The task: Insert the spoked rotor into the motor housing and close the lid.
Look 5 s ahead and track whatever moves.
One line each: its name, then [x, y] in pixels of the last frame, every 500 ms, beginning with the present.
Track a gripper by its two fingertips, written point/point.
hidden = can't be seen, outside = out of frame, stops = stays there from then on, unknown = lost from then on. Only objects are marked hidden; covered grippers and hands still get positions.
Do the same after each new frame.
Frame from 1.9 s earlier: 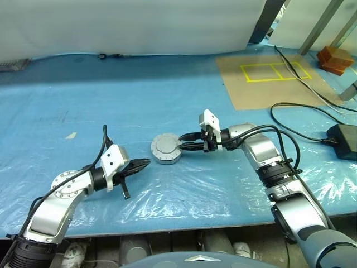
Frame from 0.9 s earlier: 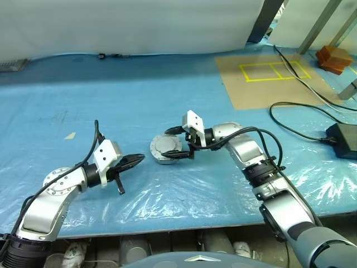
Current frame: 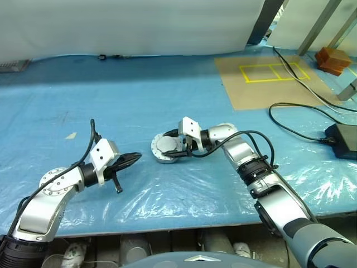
left gripper: [142, 155]/[140, 154] [143, 156]/[141, 155] [147, 152]/[146, 151] [152, 148]/[150, 147] [157, 145]/[155, 143] [158, 149]/[156, 148] [160, 151]/[158, 150] [163, 151]/[161, 152] stops
right gripper: [162, 154]/[162, 135] [162, 152]/[163, 135] [162, 152]/[163, 135] [162, 153]/[164, 136] [162, 154]/[164, 137] [163, 154]/[165, 137] [165, 151]/[168, 135] [170, 138]/[176, 125] [184, 130]/[191, 126] [181, 146]/[185, 147] [171, 143]/[176, 148]

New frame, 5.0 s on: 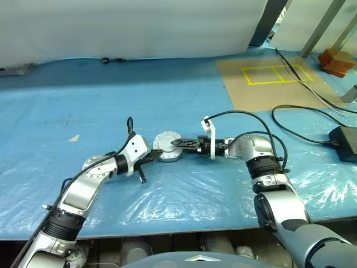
round silver lidded motor housing: [168, 146] [169, 147] [169, 146] [166, 144] [164, 143] [157, 127] [152, 118] [149, 117] [149, 116] [152, 113] [143, 113]
left gripper: [163, 151]/[161, 153] [163, 152]/[161, 154] [162, 152]/[160, 153] [161, 151]/[159, 153] [150, 135]/[148, 136] [135, 123]/[133, 126] [134, 119]/[132, 124] [148, 117]/[145, 124] [158, 112]/[154, 120] [161, 110]/[157, 116] [151, 107]/[148, 114]
right gripper: [171, 143]/[176, 148] [176, 143]/[180, 147] [177, 144]/[180, 148] [175, 144]/[179, 148] [172, 141]/[176, 146] [167, 128]/[170, 134] [164, 120]/[167, 127] [162, 117]/[165, 125] [162, 117]/[166, 125] [164, 115]/[167, 123] [163, 117]/[166, 126]

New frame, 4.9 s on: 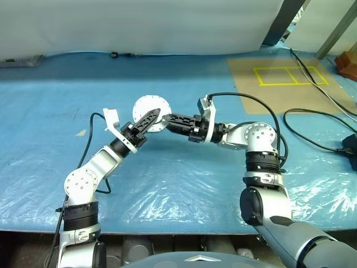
round silver lidded motor housing: [152, 114] [110, 107] [94, 116] [87, 122] [84, 124] [83, 125] stops
left gripper: [160, 108]/[157, 116] [117, 100]/[115, 108] [100, 109]/[100, 116] [81, 114]/[83, 122] [105, 121]/[101, 122] [139, 128]/[128, 122] [166, 132]/[149, 120] [163, 129]/[147, 118] [162, 128]/[144, 117] [161, 126]/[143, 116] [160, 125]/[142, 114]
right gripper: [162, 117]/[166, 126] [167, 120]/[169, 128] [166, 123]/[168, 130] [164, 128]/[167, 134] [171, 126]/[177, 128] [180, 122]/[190, 120] [187, 117]/[200, 112] [184, 116]/[197, 112] [180, 117]/[192, 112] stops

